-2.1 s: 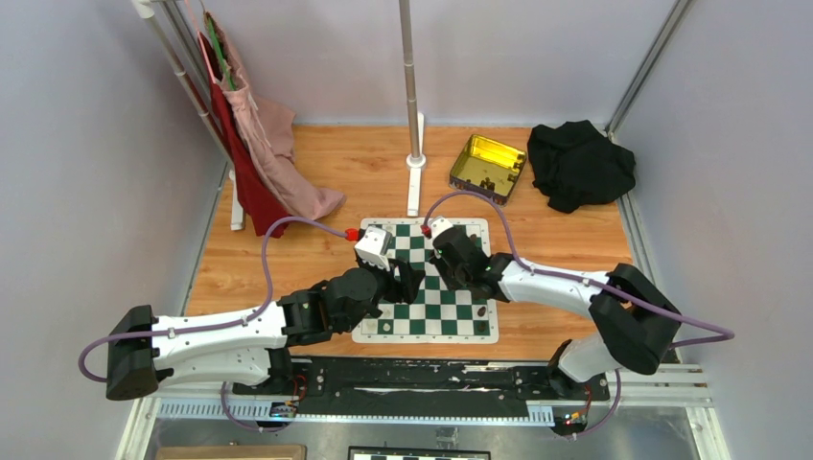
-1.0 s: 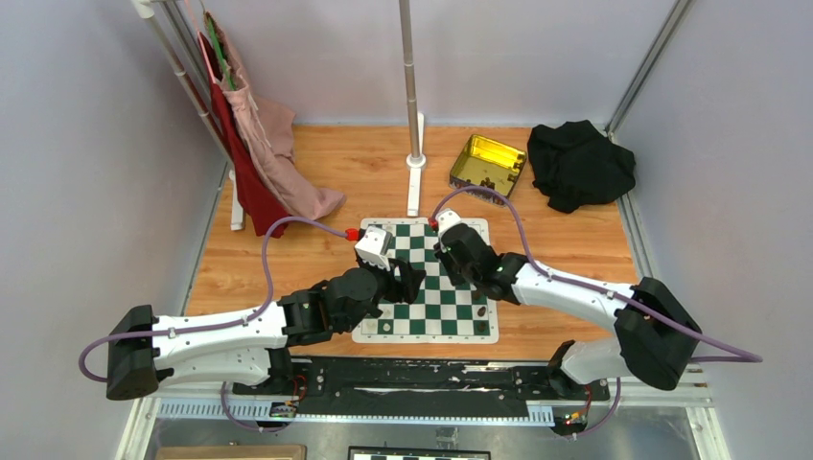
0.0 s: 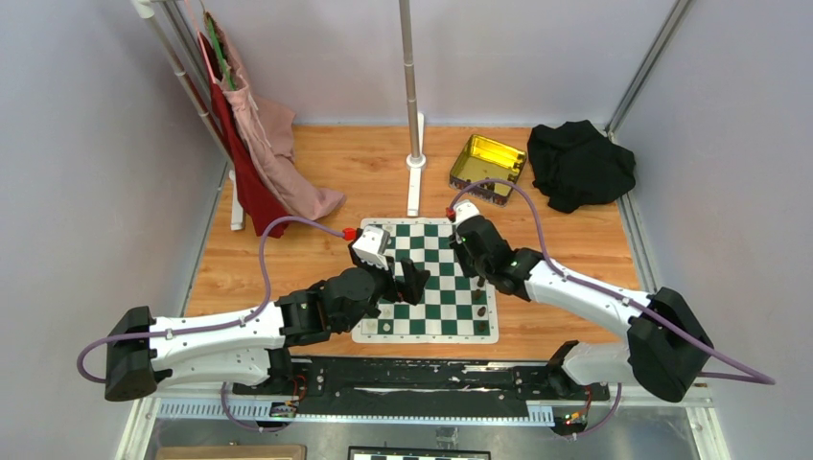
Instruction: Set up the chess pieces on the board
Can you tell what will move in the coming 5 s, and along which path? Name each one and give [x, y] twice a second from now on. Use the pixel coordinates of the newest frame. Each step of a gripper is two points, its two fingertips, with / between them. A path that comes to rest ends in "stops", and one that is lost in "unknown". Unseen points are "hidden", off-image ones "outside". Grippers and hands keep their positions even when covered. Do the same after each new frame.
right gripper: [452, 248]/[457, 245] [462, 246]/[467, 244] [469, 246]/[474, 245] [469, 248]/[475, 247] [470, 250]/[476, 249] [468, 250]/[479, 249] [469, 244]/[482, 243] [475, 245]/[490, 243] [485, 254]/[500, 253] [486, 257]/[502, 256] [482, 260]/[497, 259]

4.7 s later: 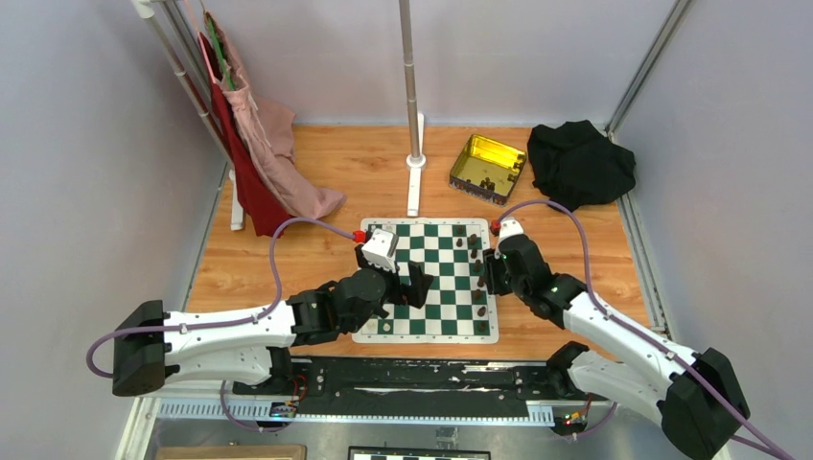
left gripper: [433, 277]/[412, 262] [433, 277]/[412, 262] [433, 277]/[412, 262] [433, 277]/[412, 262] [433, 277]/[412, 262] [433, 277]/[412, 262] [433, 277]/[412, 262] [432, 276]/[411, 261] [432, 276]/[410, 260] [438, 259]/[416, 244] [446, 195]/[429, 176]
right gripper: [485, 258]/[500, 257] [479, 262]/[494, 260] [476, 262]/[492, 260] [475, 261]/[489, 259] [476, 261]/[486, 260] [476, 262]/[483, 260] [475, 262]/[481, 260] [472, 261]/[482, 260] [469, 260]/[483, 258] [467, 240]/[483, 239] [467, 179]/[485, 177]

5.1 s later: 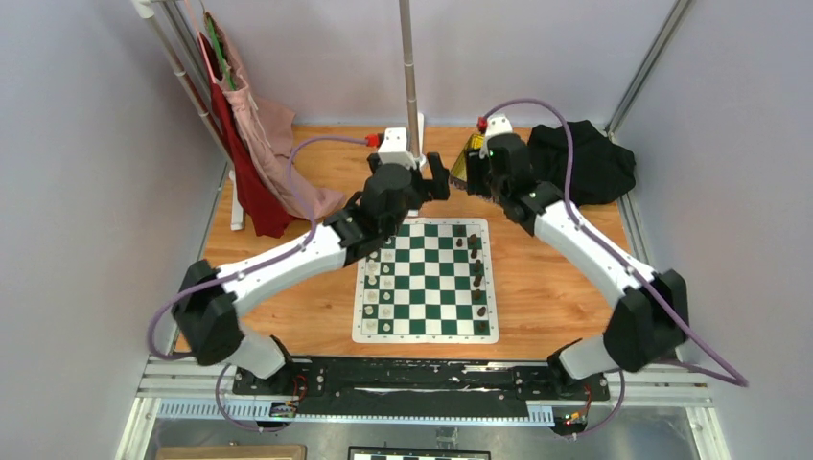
left gripper: [448, 174]/[433, 154] [443, 169]/[430, 137] [440, 178]/[427, 142] [443, 175]/[430, 139] [439, 179]/[426, 143] [435, 181]/[420, 146] [433, 179]/[418, 145] [433, 178]/[417, 144] [427, 182]/[408, 149] [418, 188]/[396, 156] [405, 198]/[375, 170]
right gripper: [467, 159]/[485, 158] [495, 136]/[513, 137] [507, 147]/[523, 148] [494, 169]/[510, 170] [488, 181]/[502, 183] [489, 189]/[497, 190] [490, 189]/[496, 190] [490, 179]/[495, 181] [479, 178]/[484, 178] [465, 180]/[470, 179] [441, 225]/[446, 222]

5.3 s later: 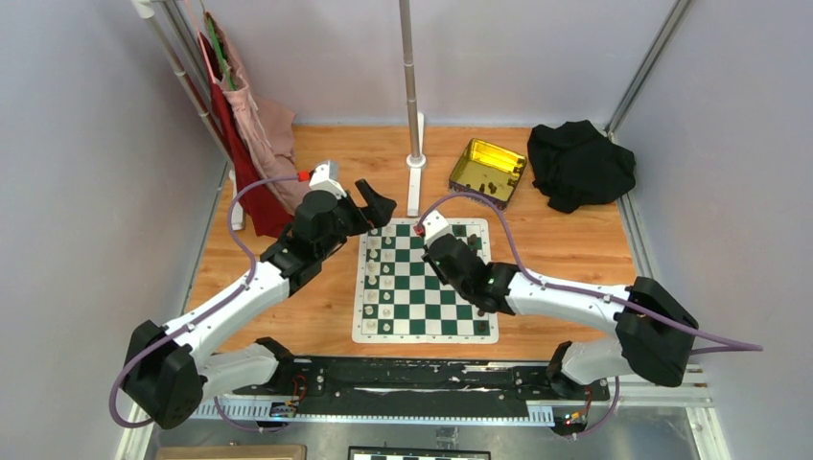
left gripper: [395, 205]/[361, 180] [400, 209]/[366, 186] [403, 212]/[371, 189] [406, 214]/[375, 191] [410, 215]/[380, 190] [413, 214]/[384, 189] [415, 214]/[385, 189] stops
right gripper: [424, 257]/[429, 253] [426, 266]/[431, 263] [426, 269]/[431, 267] [425, 268]/[430, 266] [425, 262]/[430, 259] [428, 254]/[433, 252] [430, 255]/[435, 252] [432, 255]/[437, 253] [440, 253]/[445, 250] [453, 250]/[458, 248] [453, 252]/[460, 250]

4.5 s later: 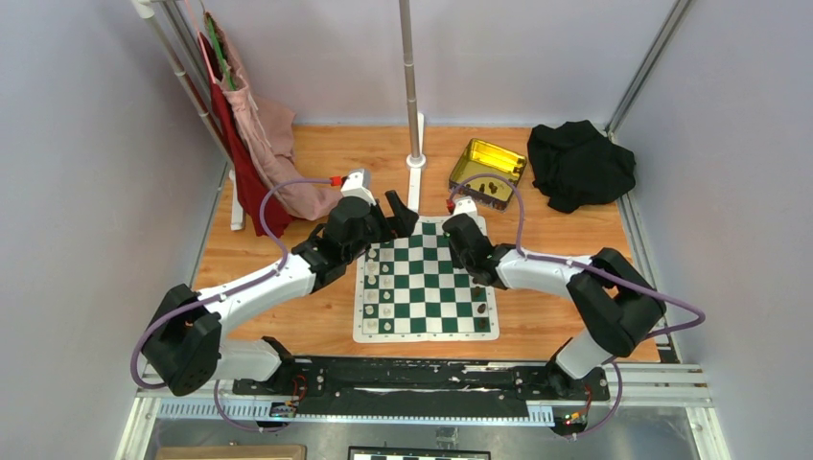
left gripper: [418, 216]/[391, 191] [419, 216]/[391, 191] [420, 216]/[394, 191] [435, 179]/[413, 150] [437, 152]/[418, 117] [431, 171]/[415, 133] [430, 174]/[415, 136] [428, 175]/[413, 139] [423, 175]/[405, 139] [419, 179]/[399, 144] [408, 186]/[383, 154]
right gripper: [453, 250]/[459, 248] [453, 251]/[460, 250] [450, 245]/[462, 243] [464, 190]/[477, 189] [474, 149]/[488, 149] [478, 172]/[491, 172] [478, 181]/[491, 181] [478, 188]/[490, 188] [482, 186]/[488, 186] [482, 182]/[487, 182] [463, 221]/[468, 219]

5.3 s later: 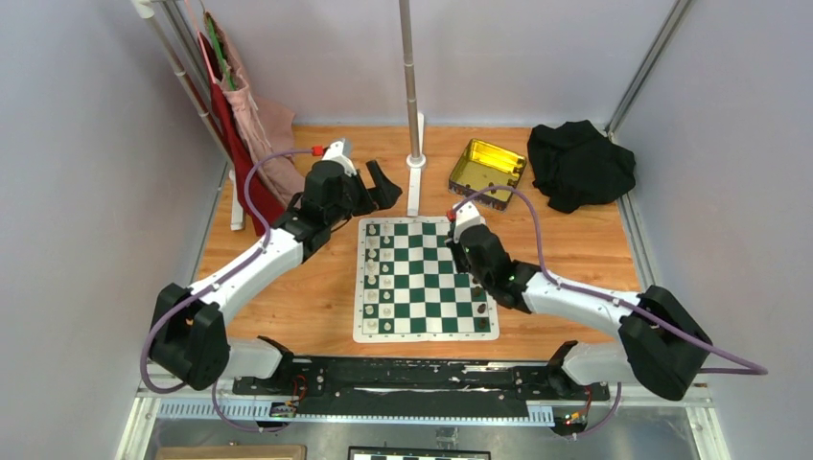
left gripper: [401, 191]/[372, 160] [403, 203]/[373, 175] [400, 208]/[370, 180] stops
right gripper: [450, 247]/[455, 244] [442, 274]/[447, 271] [432, 282]/[437, 278] [427, 283]/[432, 280] [421, 276]/[426, 272] [414, 266]/[419, 263] [422, 264]/[427, 261] [424, 266]/[429, 262] [425, 263]/[431, 259] [439, 259]/[444, 255] [450, 259]/[455, 255]

